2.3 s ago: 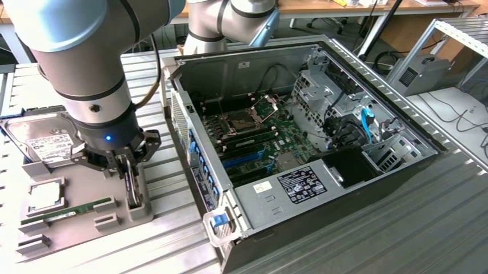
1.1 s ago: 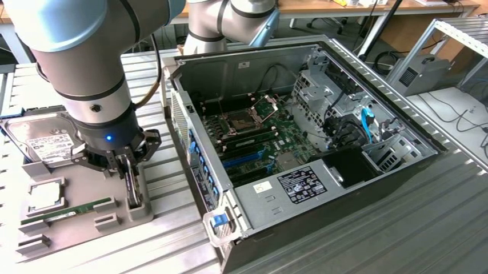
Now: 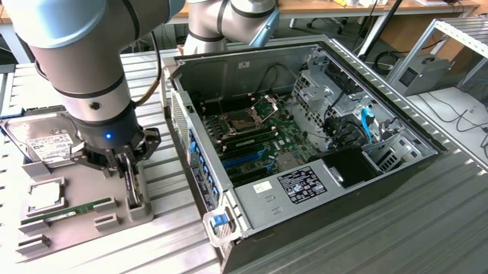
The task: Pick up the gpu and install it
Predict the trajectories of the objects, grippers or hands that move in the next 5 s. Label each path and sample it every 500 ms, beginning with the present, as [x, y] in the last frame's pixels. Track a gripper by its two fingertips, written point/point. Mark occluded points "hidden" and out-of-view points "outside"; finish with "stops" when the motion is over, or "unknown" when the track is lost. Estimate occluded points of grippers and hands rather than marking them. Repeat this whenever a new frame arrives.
graphics card: [131, 179] [130, 176] [129, 174] [128, 170] [126, 166] [123, 158] [121, 151] [118, 145] [116, 137] [113, 129] [110, 118]
gripper: [135, 168]/[125, 171] [134, 166]/[124, 168] [133, 163]/[123, 165] [132, 159]/[122, 162] [131, 155]/[120, 158] [128, 147]/[117, 150] [126, 141]/[114, 143] [124, 134]/[111, 136] [121, 127]/[109, 129] [119, 119]/[106, 121] [115, 109]/[102, 111]

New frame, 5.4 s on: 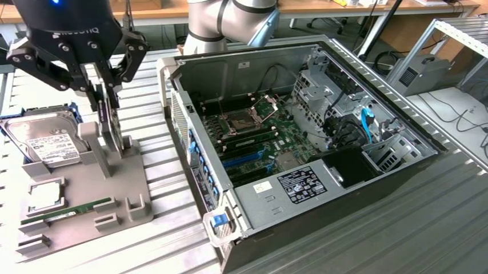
graphics card: [108, 112] [106, 106] [105, 100] [105, 98] [105, 98] [105, 97] [109, 96] [114, 95] [120, 94] [126, 93] [136, 91]
gripper: [113, 103]/[99, 105] [111, 97]/[97, 100] [110, 92]/[95, 94] [108, 88]/[94, 90] [108, 88]/[94, 90] [109, 88]/[94, 90] [112, 87]/[98, 90] [119, 86]/[104, 89] [125, 85]/[111, 87] [134, 84]/[120, 86] [143, 83]/[129, 85]

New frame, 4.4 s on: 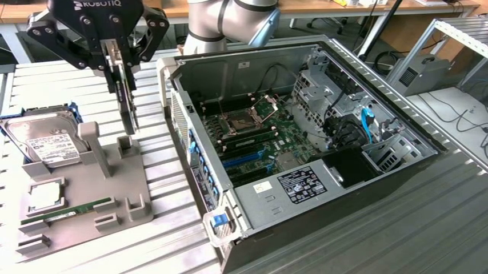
graphics card: [124, 93] [134, 91] [145, 90] [155, 88] [165, 86] [174, 85] [182, 83] [191, 82] [199, 81] [206, 80] [213, 79]
gripper: [132, 84]/[118, 87] [141, 83]/[127, 85] [150, 82]/[137, 84] [158, 80]/[145, 82] [169, 79]/[156, 80] [176, 77]/[164, 79] [185, 76]/[172, 78] [193, 75]/[181, 76] [201, 73]/[189, 75] [207, 72]/[195, 74] [213, 71]/[202, 73]

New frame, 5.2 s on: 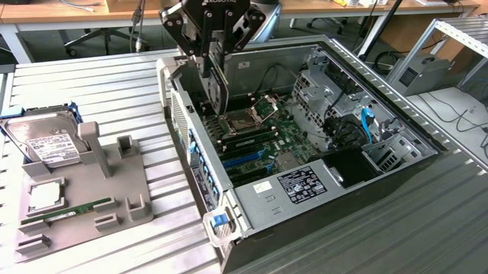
graphics card: [216, 78] [223, 77] [231, 76] [239, 75] [248, 73] [256, 72] [264, 71] [271, 69] [279, 68] [287, 66] [295, 65]
gripper: [217, 71]/[206, 72] [224, 69]/[213, 71] [232, 68]/[221, 70] [241, 67]/[231, 68] [250, 65]/[240, 67] [257, 64]/[247, 65] [266, 63]/[256, 64] [273, 62]/[264, 63] [281, 60]/[272, 62] [290, 59]/[281, 60] [299, 58]/[290, 59]

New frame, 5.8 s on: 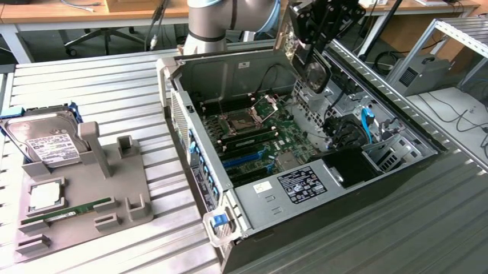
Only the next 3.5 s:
graphics card: [308, 62] [314, 61] [318, 61] [321, 60] stops
gripper: [313, 55]/[305, 57] [321, 54]/[313, 55] [326, 53]/[318, 55] [328, 53]/[320, 54] stops

